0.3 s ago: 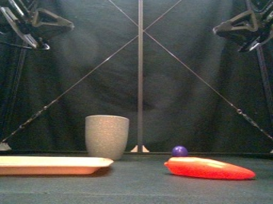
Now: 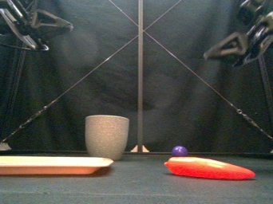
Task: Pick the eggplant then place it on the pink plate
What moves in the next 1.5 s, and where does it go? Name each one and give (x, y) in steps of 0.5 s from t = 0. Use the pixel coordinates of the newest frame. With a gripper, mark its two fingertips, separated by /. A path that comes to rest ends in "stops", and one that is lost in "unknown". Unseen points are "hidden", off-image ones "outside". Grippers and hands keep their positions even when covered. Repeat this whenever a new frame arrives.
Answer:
small purple eggplant: (180, 153) (180, 153) (180, 153) (171, 153)
right gripper: (204, 56)/(206, 58) (182, 116)/(186, 118) (180, 138)/(185, 142) (174, 148)/(178, 150)

